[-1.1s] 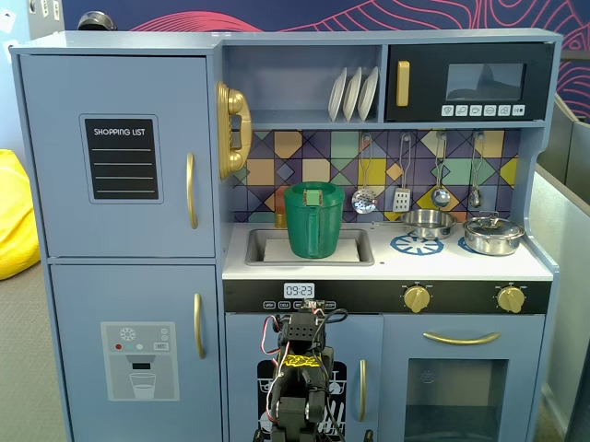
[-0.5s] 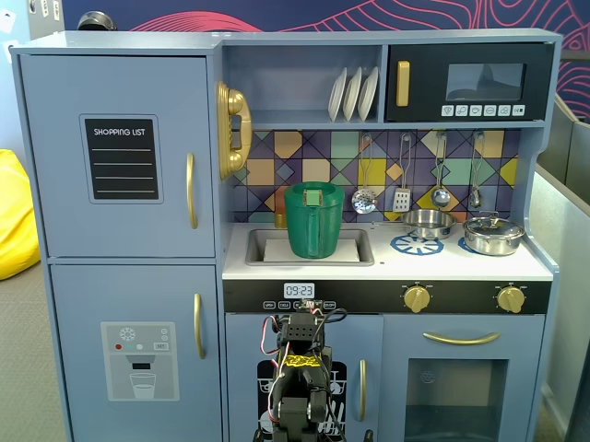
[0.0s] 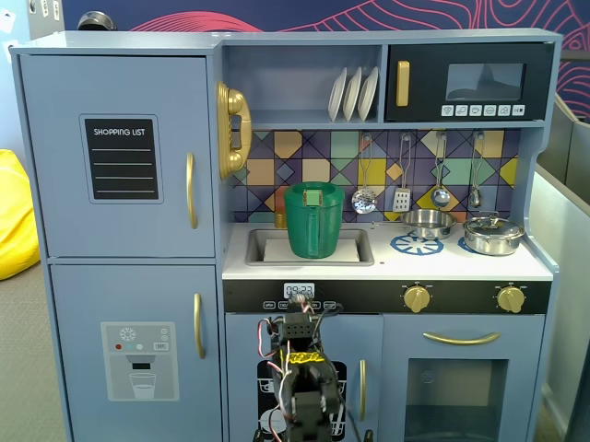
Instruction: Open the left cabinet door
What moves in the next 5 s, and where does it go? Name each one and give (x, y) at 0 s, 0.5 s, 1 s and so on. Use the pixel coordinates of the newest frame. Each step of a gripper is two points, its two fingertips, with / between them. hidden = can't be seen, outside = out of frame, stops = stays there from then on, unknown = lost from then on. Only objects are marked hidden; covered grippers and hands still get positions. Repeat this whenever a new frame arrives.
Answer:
blue cabinet door with shopping list: (122, 157) (122, 157) (122, 157) (116, 162) (110, 167) (109, 168) (106, 169) (95, 172) (83, 175) stops
gripper: (302, 384)/(288, 383) (223, 274)/(204, 276) (201, 204)/(179, 208) (170, 196)/(150, 203) (156, 204)/(140, 214) (212, 209)/(194, 214) (203, 202)/(185, 206) (161, 211)/(146, 219) (182, 213)/(167, 219) (279, 280)/(265, 282) (306, 359)/(293, 358)

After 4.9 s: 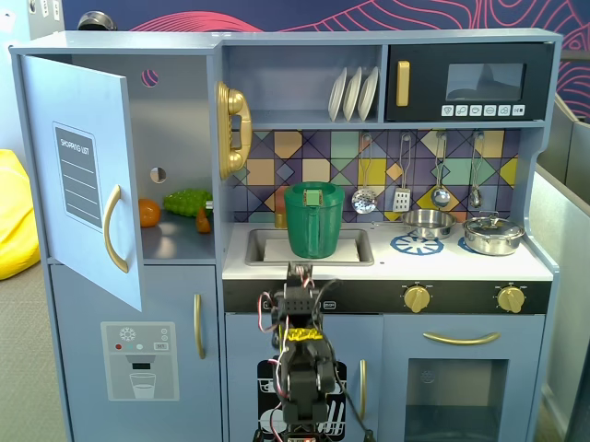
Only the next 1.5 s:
gripper: (302, 344)/(289, 344) (313, 394)/(300, 392) stops

